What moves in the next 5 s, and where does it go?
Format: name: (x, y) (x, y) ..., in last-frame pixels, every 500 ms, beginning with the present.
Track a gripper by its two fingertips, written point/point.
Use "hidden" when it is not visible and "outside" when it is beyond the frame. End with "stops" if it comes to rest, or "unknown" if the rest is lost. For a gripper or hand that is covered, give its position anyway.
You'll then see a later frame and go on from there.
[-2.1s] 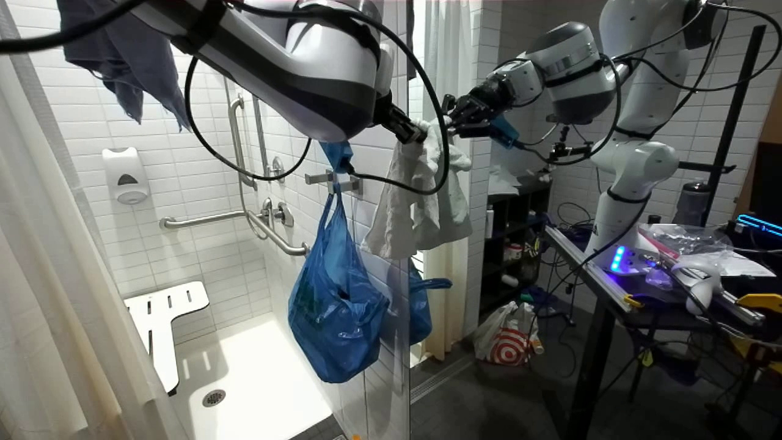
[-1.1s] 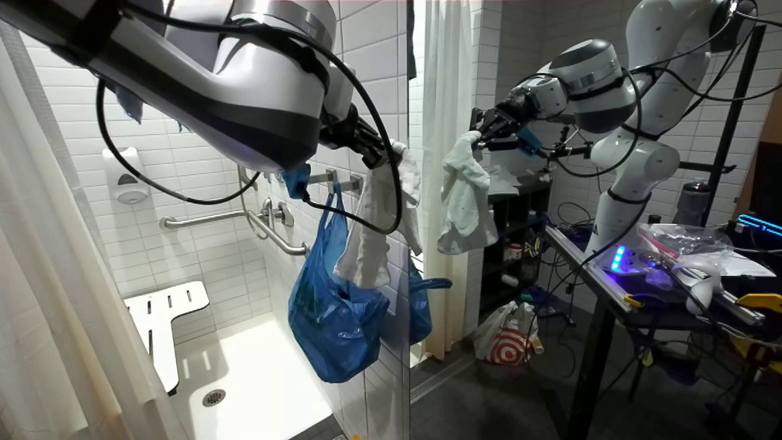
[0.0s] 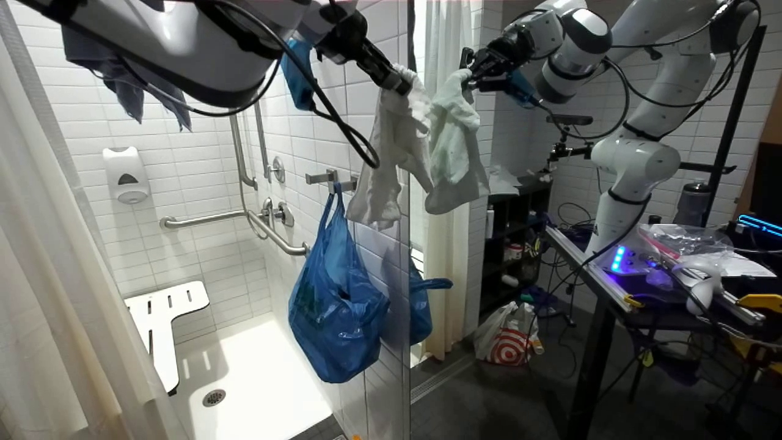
white towel: (389, 150) (402, 127) (406, 125) (409, 123) (409, 123) (409, 123) (406, 126) (402, 129) (393, 130) (376, 132) (367, 146)
gripper: (407, 91)/(406, 90) (418, 56)/(416, 55) (426, 52)/(424, 51) (427, 52)/(425, 52) (427, 52)/(425, 52) (427, 52)/(425, 52) (427, 52)/(425, 52) (426, 56)/(424, 55) (405, 64)/(403, 64) (385, 68)/(383, 68) (378, 86)/(376, 86)

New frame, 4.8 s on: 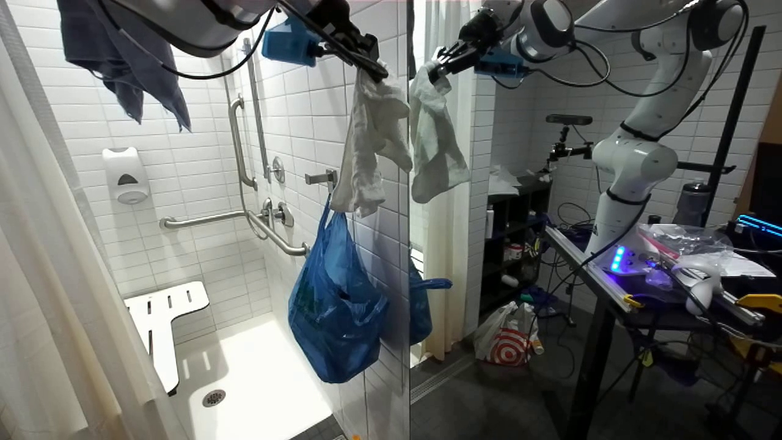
white towel: (370, 142) (362, 153) (360, 157) (357, 160) (355, 163) stops
gripper: (380, 80)/(379, 79) (371, 94)/(370, 94) (365, 105)/(364, 105) (371, 109)/(369, 109) (362, 108)/(361, 108) stops

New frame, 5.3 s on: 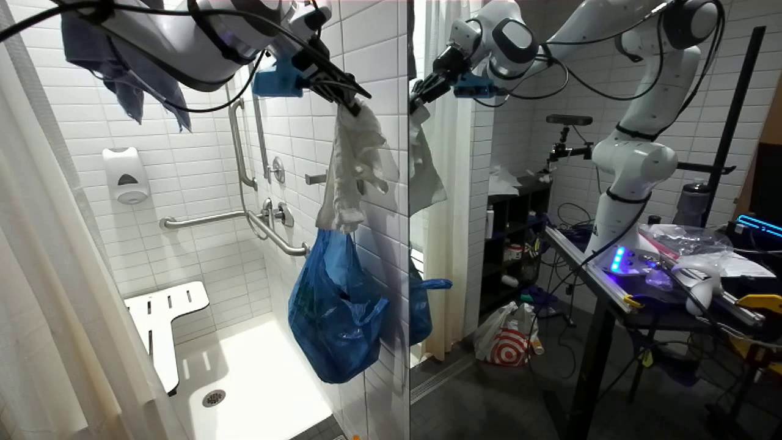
white towel: (351, 166) (349, 170) (348, 171) (348, 172) (345, 178) (342, 187) (343, 196) (344, 200) (346, 204) stops
gripper: (358, 114)/(356, 114) (355, 121)/(353, 121) (355, 124)/(354, 124) (355, 124)/(354, 124) (353, 128)/(351, 128) (348, 141)/(346, 141) (349, 152)/(348, 152) (354, 161)/(352, 161) (354, 163)/(352, 163) stops

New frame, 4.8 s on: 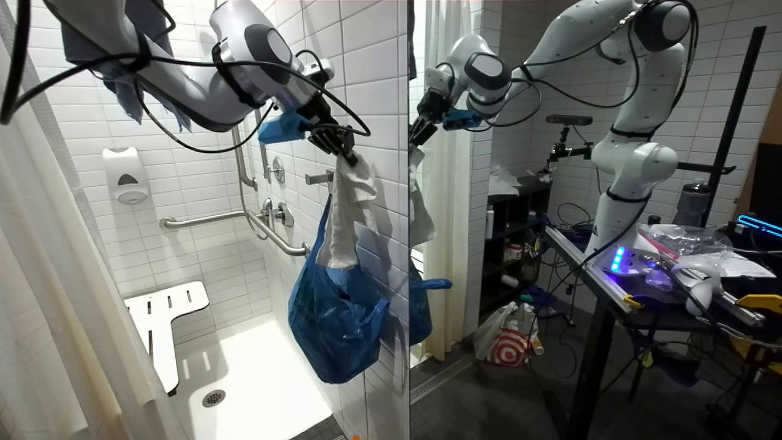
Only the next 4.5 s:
white towel: (346, 208) (343, 209) (342, 208) (338, 208) (337, 208) (337, 208) (338, 211) (340, 216) (345, 268) (348, 304)

